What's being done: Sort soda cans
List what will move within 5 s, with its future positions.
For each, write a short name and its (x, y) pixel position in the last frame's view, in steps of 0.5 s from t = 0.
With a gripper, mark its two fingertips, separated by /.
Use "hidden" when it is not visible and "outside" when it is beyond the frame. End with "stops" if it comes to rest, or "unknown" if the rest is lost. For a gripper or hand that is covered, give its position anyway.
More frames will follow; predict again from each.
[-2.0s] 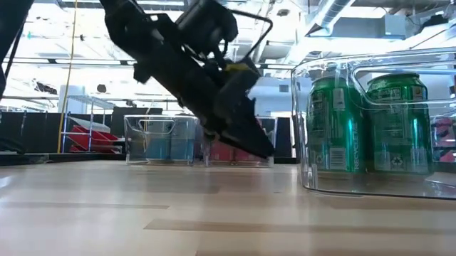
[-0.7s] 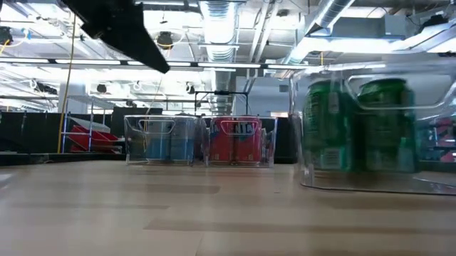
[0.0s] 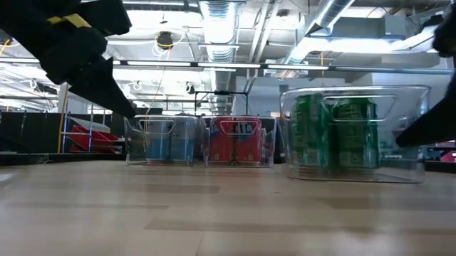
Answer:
clear bin of green soda cans: (351, 134) (345, 136) (339, 138) (329, 140) (320, 141) (315, 142) stops
robot's left gripper: (133, 113)/(133, 113) (132, 112)/(132, 112) (128, 120)/(128, 120) (125, 123)/(126, 123) (125, 123)/(126, 123) (124, 125)/(124, 125) (126, 124)/(126, 124) (149, 96)/(149, 96) (186, 54)/(186, 54) (194, 45)/(194, 45) (169, 65)/(169, 65)
robot's right gripper: (393, 141)/(393, 141) (384, 150)/(384, 150) (380, 151)/(380, 151) (364, 153)/(364, 153) (342, 139)/(342, 139) (331, 138)/(331, 138) (330, 131)/(331, 130) (343, 74)/(345, 76) (362, 2)/(362, 2) outside outside

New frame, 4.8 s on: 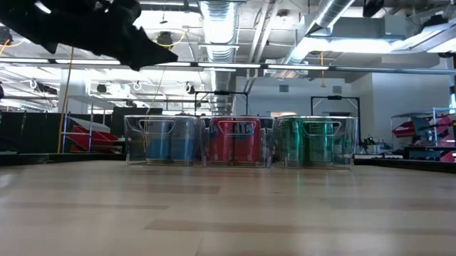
robot's left gripper: (177, 57)/(177, 57) (160, 76)/(160, 76) (147, 78)/(147, 78) (137, 74)/(137, 74) (134, 78)/(134, 78) (127, 79)/(127, 79) (118, 73)/(118, 73) stops
robot's right gripper: outside (335, 8)/(335, 8) (340, 22)/(340, 22) (344, 25)/(344, 25) (343, 22)/(343, 22) (342, 23)/(342, 23) (344, 34)/(344, 34) (357, 27)/(357, 27) (359, 32)/(359, 32) (353, 53)/(353, 53) (357, 66)/(357, 66)

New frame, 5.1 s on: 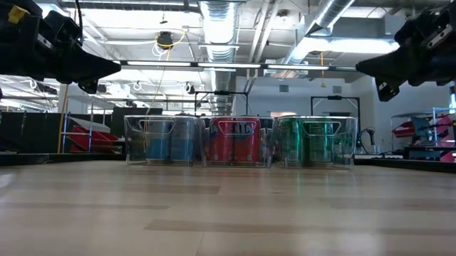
robot's left gripper: (118, 75)/(118, 75) (119, 80)/(119, 80) (110, 63)/(110, 63) (111, 64)/(111, 64) (111, 58)/(111, 58) (117, 70)/(117, 70) stops
robot's right gripper: (357, 68)/(357, 68) (356, 74)/(356, 75) (356, 77)/(355, 78) (370, 52)/(368, 54) (365, 58)/(364, 58) (365, 62)/(365, 62) (366, 69)/(365, 69) (366, 72)/(365, 73) stops

